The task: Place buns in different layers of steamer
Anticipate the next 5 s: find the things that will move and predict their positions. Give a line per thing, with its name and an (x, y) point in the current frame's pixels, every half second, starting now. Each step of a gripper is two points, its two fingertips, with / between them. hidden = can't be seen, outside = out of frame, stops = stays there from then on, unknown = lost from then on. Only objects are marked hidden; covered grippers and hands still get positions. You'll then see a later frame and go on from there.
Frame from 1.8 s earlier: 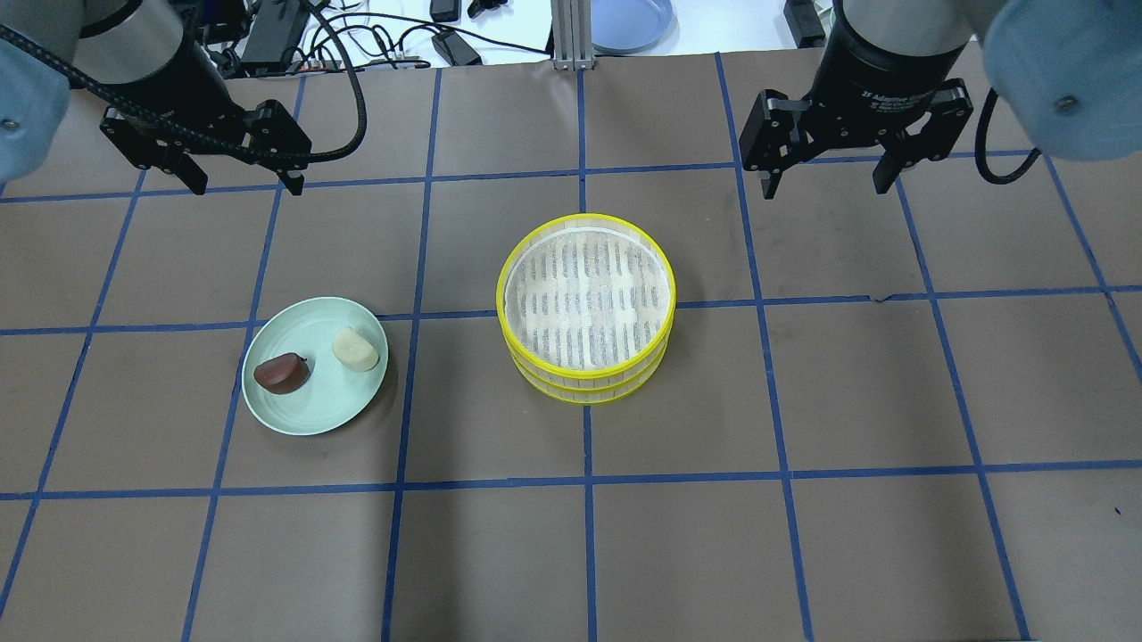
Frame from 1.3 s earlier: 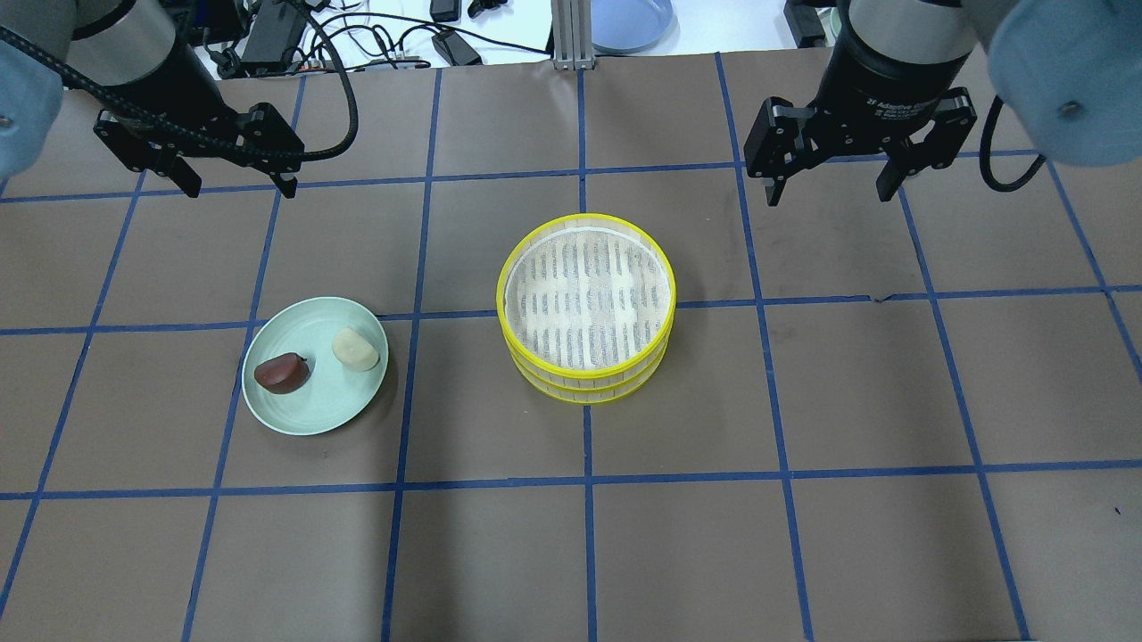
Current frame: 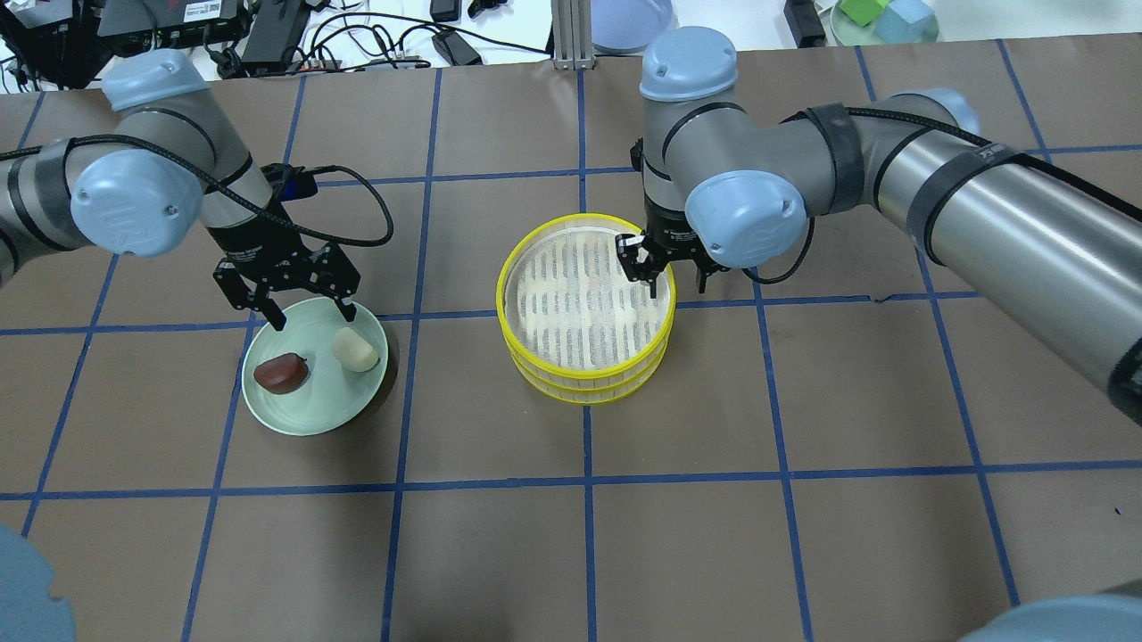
yellow-rimmed steamer tier: (587, 300) (620, 284) (652, 269) (691, 265) (732, 264) (751, 264) (750, 267) (723, 269) (626, 279) (609, 283) (601, 286)
white bun: (355, 350) (356, 350) (357, 351) (409, 316) (478, 270) (548, 266) (615, 301) hidden hidden hidden hidden
robot's left gripper: (285, 326)/(350, 317) (315, 351)/(372, 341) (343, 360)/(362, 357) (340, 307)/(348, 306) (435, 251)/(441, 249) (547, 266)/(551, 263) (580, 304)/(604, 287) (507, 269)/(568, 241) (331, 242)/(397, 243) (242, 313)/(299, 326) (256, 354)/(307, 364)
robot's right gripper: (651, 291)/(704, 285) (677, 289)/(684, 288) (725, 263)/(732, 262) (810, 240)/(816, 239) (835, 240)/(841, 238) (836, 241)/(842, 240) (834, 244)/(841, 242) (809, 249)/(815, 247) (715, 270)/(721, 269) (677, 281)/(683, 281) (678, 284)/(684, 284)

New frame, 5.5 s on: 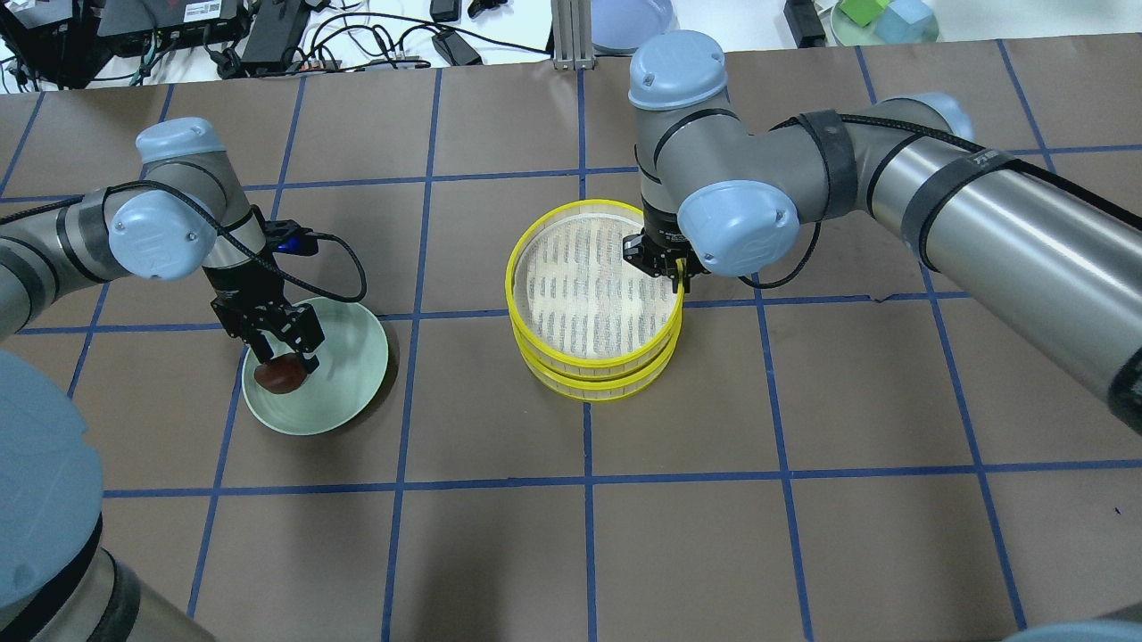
brown bun: (280, 373) (284, 369) (295, 323) (348, 280) (418, 256) (470, 243) (509, 247) (544, 266) (565, 274) (597, 262) (630, 249)
robot's left gripper: (271, 363)/(313, 371) (290, 367)/(300, 369) (298, 313)/(305, 313) (351, 268)/(359, 266) (420, 243)/(427, 240) (472, 231)/(479, 227) (508, 239)/(514, 234) (541, 256)/(547, 251) (551, 258)/(559, 252) (504, 256)/(557, 214) (361, 203)/(435, 184)
robot's right gripper: (679, 287)/(685, 287) (683, 291)/(689, 290) (683, 293)/(689, 293) (678, 296)/(684, 296) (678, 294)/(684, 294) (681, 294)/(687, 293) (677, 271)/(728, 265) (720, 217)/(811, 212) (756, 181)/(860, 182) (758, 145)/(860, 146) (761, 145)/(865, 145)

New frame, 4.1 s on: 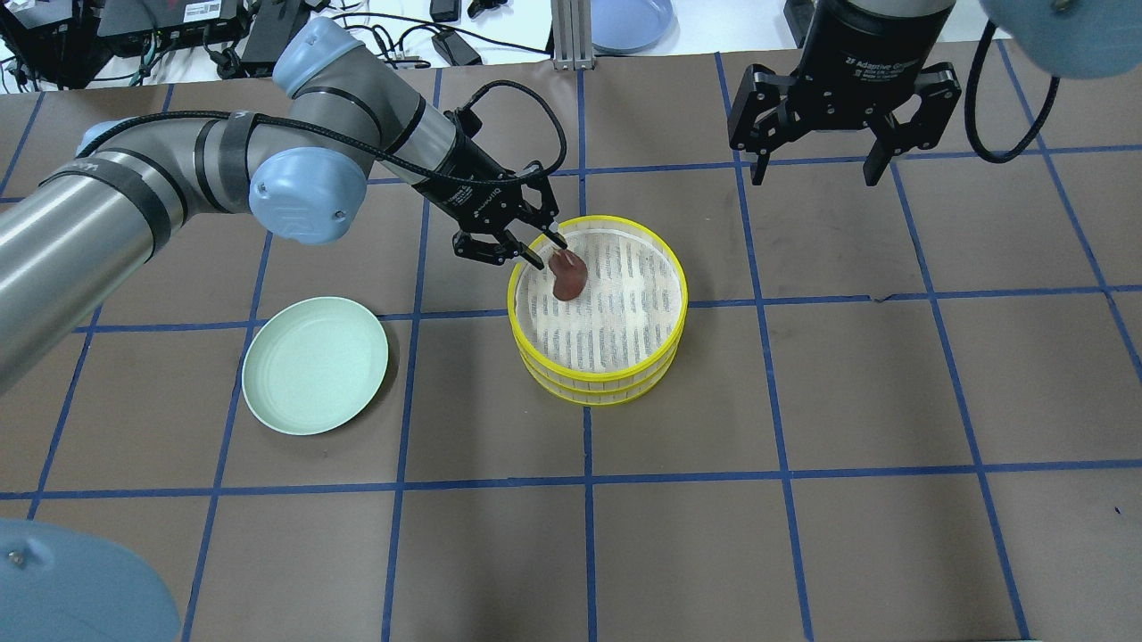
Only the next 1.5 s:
brown bun: (567, 275) (600, 261) (632, 248) (632, 248)
robot's left gripper: (549, 260)/(561, 249) (494, 252)/(550, 210) (339, 196)/(415, 180) (191, 175)/(281, 178)
robot's right gripper: (758, 178)/(862, 179) (759, 144)/(862, 144) (758, 146)/(861, 146) (746, 148)/(847, 150)

